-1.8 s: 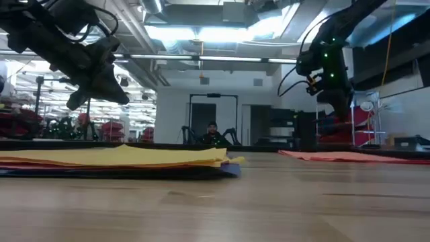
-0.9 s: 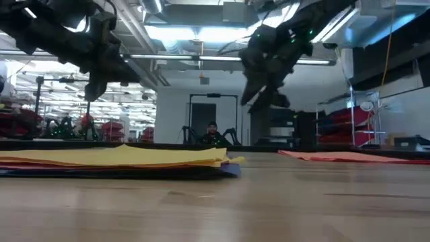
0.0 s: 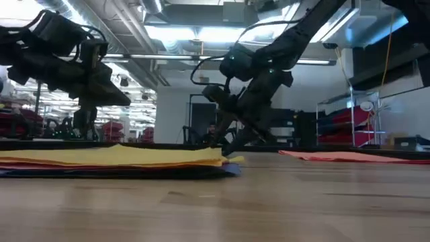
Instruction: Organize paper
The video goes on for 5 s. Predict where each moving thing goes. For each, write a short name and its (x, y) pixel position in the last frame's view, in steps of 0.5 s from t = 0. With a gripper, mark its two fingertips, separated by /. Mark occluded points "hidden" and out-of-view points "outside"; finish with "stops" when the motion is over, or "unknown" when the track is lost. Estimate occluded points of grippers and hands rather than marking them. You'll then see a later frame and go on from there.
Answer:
yellow paper sheet: (114, 156) (114, 156) (122, 154) (178, 153) (289, 161) (292, 165) (294, 165) (296, 165) (360, 176) (399, 176) (404, 175)
left gripper: (128, 106)/(131, 102) (129, 106)/(132, 102) (130, 106)/(132, 102) (130, 106)/(132, 102) (130, 106)/(132, 102) (130, 107)/(132, 104) (128, 111)/(131, 108) (126, 115)/(129, 113) (125, 118)/(128, 116) (124, 121)/(127, 118) (123, 123)/(125, 120)
right gripper: (212, 147)/(222, 156) (218, 153)/(220, 155) (228, 132)/(231, 133) (298, 122)/(302, 122) (351, 101)/(355, 101) (288, 109)/(291, 109) (294, 136)/(298, 137) (301, 163)/(306, 165) outside outside outside

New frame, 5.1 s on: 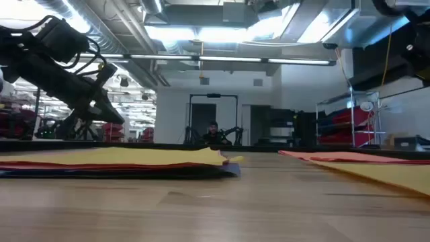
yellow paper sheet: (404, 175) (406, 175) (413, 172) (417, 171) stops
right gripper: outside outside outside outside outside (304, 147)/(309, 149) (304, 158)/(309, 160) (310, 163)/(314, 164) stops

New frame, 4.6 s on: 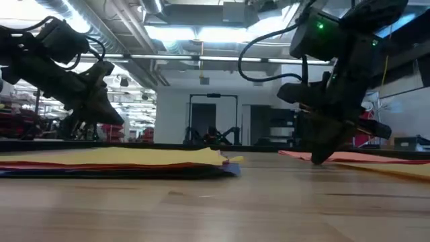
yellow paper sheet: (113, 157) (113, 157) (113, 157) (113, 157) (113, 157) (113, 156) (116, 156) (116, 156) (116, 156) (116, 156) (123, 153)
left gripper: (122, 125)/(124, 122) (124, 123)/(126, 119) (126, 120)/(128, 117) (129, 113)/(131, 110) (132, 108)/(134, 104) (131, 109)/(133, 106) stops
right gripper: (313, 163)/(317, 165) (313, 163)/(317, 164) (313, 163)/(318, 164) (290, 150)/(294, 151) (260, 137)/(264, 140) (216, 133)/(221, 139) (205, 149)/(211, 152) (202, 148)/(212, 151) (200, 147)/(213, 151) (202, 148)/(210, 151) (205, 136)/(209, 138)

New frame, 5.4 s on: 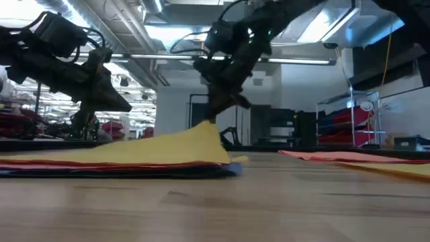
yellow paper sheet: (133, 149) (155, 155) (163, 155) (163, 155) (164, 156) (165, 156) (174, 155) (218, 151) (268, 150) (325, 150) (382, 151)
yellow paper sheet: (128, 159) (142, 158) (153, 157) (153, 157) (153, 157) (153, 157) (154, 157) (158, 157) stops
right gripper: (206, 119)/(210, 120) (245, 137)/(251, 141) (247, 134)/(255, 140) (242, 144)/(259, 149) (241, 152)/(266, 157) (259, 154)/(280, 160) (267, 153)/(282, 156) (285, 131)/(293, 132) (296, 118)/(300, 118) outside outside

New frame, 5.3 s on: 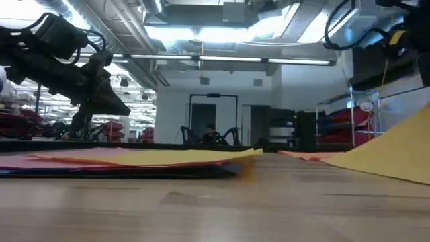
yellow paper sheet: (417, 152) (419, 153) (422, 154) (421, 157) (409, 166) (404, 171) stops
left gripper: (128, 115)/(131, 112) (128, 115)/(131, 112) (128, 115)/(131, 112) (128, 115)/(131, 112) (128, 115)/(131, 112) (127, 117)/(130, 113) (125, 120)/(128, 116) (124, 122)/(126, 119) stops
right gripper: outside outside outside outside outside outside outside (313, 164)/(317, 166) (302, 156)/(308, 158) (253, 136)/(270, 143) (241, 142)/(260, 153)

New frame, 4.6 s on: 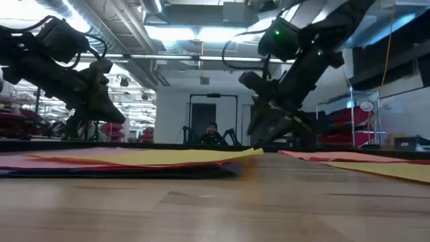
yellow paper sheet: (160, 157) (160, 157) (160, 157) (266, 154) (372, 150) (404, 151) (417, 154) (421, 159) (411, 165) (406, 168) (406, 168)
stack of colored paper: (111, 165) (111, 165) (111, 165) (111, 165) (111, 165) (111, 165) (111, 165) (111, 165) (111, 165) (111, 165) (102, 164)
left gripper: (123, 123)/(126, 120) (123, 123)/(126, 120) (123, 123)/(126, 120) (122, 125)/(125, 121) (121, 126)/(124, 123) (121, 126)/(124, 123) (121, 126)/(124, 123) (121, 126)/(124, 123) (121, 126)/(124, 123) (121, 122)/(124, 119) (117, 111)/(120, 108)
right gripper: (247, 135)/(262, 145) (240, 144)/(259, 155) (243, 153)/(255, 154) (309, 133)/(318, 134) (376, 113)/(381, 114) outside outside outside (380, 109)/(384, 110) (314, 126)/(318, 127) (238, 148)/(242, 150)

